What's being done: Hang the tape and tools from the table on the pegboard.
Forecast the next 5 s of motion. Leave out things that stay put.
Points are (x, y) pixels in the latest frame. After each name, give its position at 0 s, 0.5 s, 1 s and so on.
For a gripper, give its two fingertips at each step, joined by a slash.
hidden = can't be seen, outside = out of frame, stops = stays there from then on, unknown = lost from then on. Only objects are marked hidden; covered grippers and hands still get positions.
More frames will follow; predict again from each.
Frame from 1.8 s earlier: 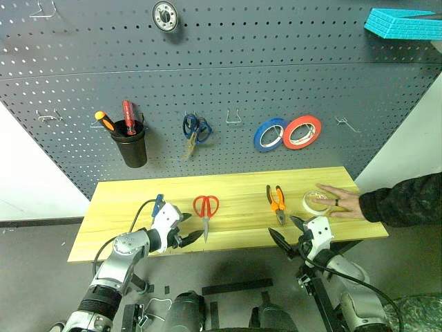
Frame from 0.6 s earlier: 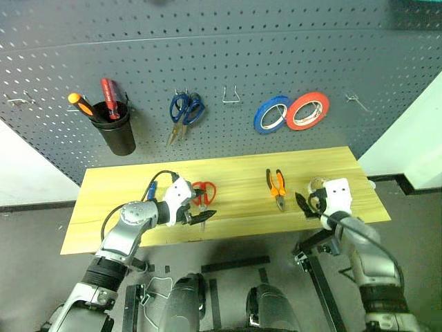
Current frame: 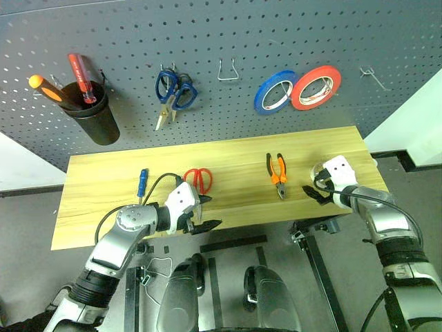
white tape roll: (325, 175) (328, 170) (328, 167) (332, 169) (379, 154) (436, 111) (439, 97) (425, 89) (405, 81) (386, 75) (387, 76)
orange and black pliers: (278, 176) (279, 170) (280, 168) (283, 169) stops
left gripper: (213, 198)/(222, 221) (210, 198)/(221, 222) (208, 198)/(219, 221) (212, 190)/(224, 214) (222, 176)/(235, 200) (225, 158)/(240, 181) (223, 157)/(238, 181) (222, 157)/(237, 180) (219, 155)/(235, 179) (214, 153)/(231, 176) (212, 155)/(228, 178)
right gripper: (302, 187)/(320, 174) (304, 184)/(321, 171) (308, 178)/(318, 171) (316, 175)/(320, 172) (358, 159)/(364, 156) (410, 113)/(415, 111) (414, 100)/(421, 97) (399, 93)/(406, 90) (380, 86)/(387, 84) (362, 81)/(369, 78) (356, 92)/(372, 89)

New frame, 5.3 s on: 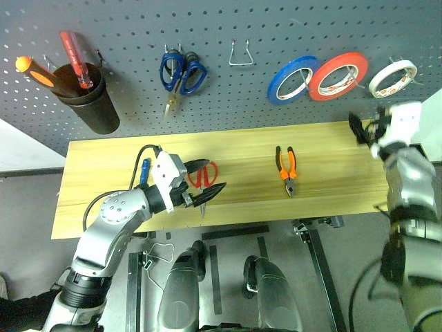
white tape roll: (393, 79) (372, 71) (377, 69) (375, 67) (378, 65) (379, 64) (379, 64) (382, 64) (384, 63) (389, 59) (389, 59)
orange and black pliers: (287, 171) (277, 164) (278, 162) (278, 162) (279, 161) (280, 161) (271, 164) stops
red-handled scissors: (202, 183) (195, 179) (196, 179) (195, 178) stops
left gripper: (210, 160)/(227, 183) (195, 169)/(212, 189) (194, 175)/(212, 194) (195, 181)/(213, 200) (195, 182)/(213, 200) (194, 183)/(212, 202) (193, 184)/(212, 202) (196, 184)/(214, 203) (198, 185)/(217, 203) (200, 185)/(219, 204) (200, 188)/(219, 206)
right gripper: (350, 113)/(381, 107) (289, 167)/(315, 162) (259, 156)/(282, 150) (260, 158)/(284, 151) (265, 158)/(289, 152) (272, 158)/(294, 151) (271, 162)/(290, 149) (266, 162)/(282, 147) (262, 162)/(276, 144) (262, 166)/(273, 144) (264, 171)/(272, 147)

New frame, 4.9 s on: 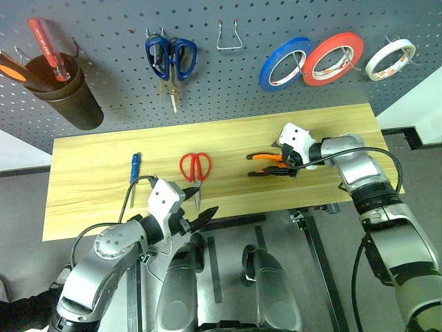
white tape roll: (390, 59) (389, 59) (388, 58) (386, 58) (387, 57) (390, 53) (393, 54) (389, 59) (361, 86) (354, 94) (353, 93)
orange and black pliers: (272, 163) (272, 163) (272, 163) (272, 163) (272, 163) (271, 162) (272, 162) (274, 163) (264, 129) (256, 43) (250, 31)
red-handled scissors: (195, 175) (195, 175) (195, 174) (195, 174) (195, 174) (195, 172) (196, 172) (195, 175) (196, 187) stops
left gripper: (200, 187)/(219, 206) (200, 188)/(219, 207) (200, 189)/(220, 207) (201, 190)/(220, 207) (202, 190)/(221, 209) (202, 194)/(222, 213) (202, 193)/(223, 211) (208, 169)/(227, 188) (215, 147)/(234, 165) (188, 116)/(212, 132) (181, 115)/(206, 131)
right gripper: (262, 169)/(271, 145) (267, 172)/(275, 149) (270, 174)/(278, 150) (273, 174)/(280, 151) (269, 176)/(276, 152) (264, 169)/(269, 156) (265, 169)/(270, 156) (266, 172)/(273, 156) (251, 138)/(266, 118) (242, 54)/(269, 36) (235, 36)/(261, 24)

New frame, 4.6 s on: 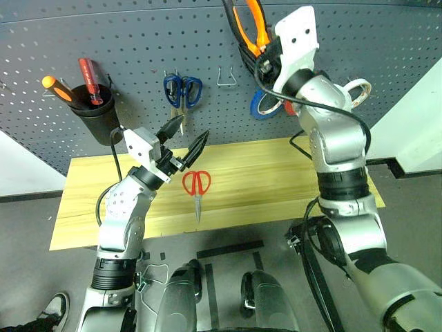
white tape roll: (353, 94) (353, 93) (354, 91) (355, 89) (359, 85) (361, 80) (366, 74) (368, 73) stops
orange and black pliers: (253, 35) (249, 30) (245, 25) (239, 20) (228, 19) (224, 22) (225, 34) (227, 39) (229, 44) stops
red-handled scissors: (197, 190) (197, 189) (197, 188) (197, 187) (197, 185) (196, 183) stops
left gripper: (184, 115)/(209, 130) (180, 116)/(206, 131) (176, 116)/(202, 132) (172, 117)/(199, 133) (170, 120)/(198, 135) (169, 120)/(198, 135) (169, 121)/(198, 134) (172, 121)/(201, 135) (178, 121)/(206, 136) (182, 119)/(210, 134) (184, 127)/(212, 142)
right gripper: (239, 45)/(265, 29) (234, 34)/(260, 23) (229, 24)/(255, 16) (222, 15)/(248, 11) (211, 12)/(238, 9) (208, 16)/(234, 13) (209, 36)/(237, 33) (204, 40)/(245, 36) (204, 44)/(247, 39) (208, 53)/(250, 48) (215, 73)/(258, 67)

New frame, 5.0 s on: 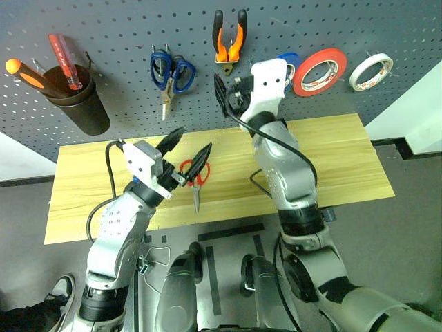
white tape roll: (371, 72) (368, 72) (365, 73) stops
left gripper: (184, 127)/(212, 142) (176, 158)/(203, 164) (170, 183)/(196, 182) (172, 186)/(197, 185) (173, 187)/(197, 186) (175, 186)/(199, 185) (176, 187)/(200, 186) (182, 186)/(204, 185) (183, 186)/(205, 186) (184, 187)/(204, 186) (188, 188)/(200, 187)
right gripper: (215, 73)/(258, 67) (234, 97)/(276, 91) (247, 126)/(286, 118) (239, 173)/(268, 154) (236, 197)/(260, 175) (233, 197)/(257, 176) (231, 196)/(255, 175) (227, 192)/(252, 171) stops

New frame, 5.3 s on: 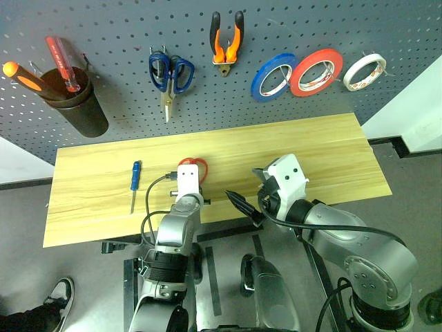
red-handled scissors: (193, 179) (198, 185) (200, 152) (202, 119) (182, 97) (159, 88) (157, 88) (162, 91) (165, 88) (166, 84) (167, 83)
left gripper: (191, 188)/(196, 188) (193, 196)/(199, 196) (191, 164)/(200, 166) (190, 132)/(201, 135) (169, 112)/(183, 115) (148, 104)/(164, 107) (147, 104)/(161, 107) (151, 107)/(165, 109) (156, 104)/(168, 105) (154, 99)/(170, 101) (137, 148)/(162, 148)
right gripper: (225, 190)/(251, 169) (225, 189)/(251, 168) (233, 183)/(259, 161) (240, 176)/(266, 154) (239, 173)/(265, 149) (234, 169)/(261, 144) (232, 159)/(261, 132) (231, 150)/(261, 122) (231, 151)/(260, 122) (228, 150)/(258, 121) (227, 158)/(257, 129)

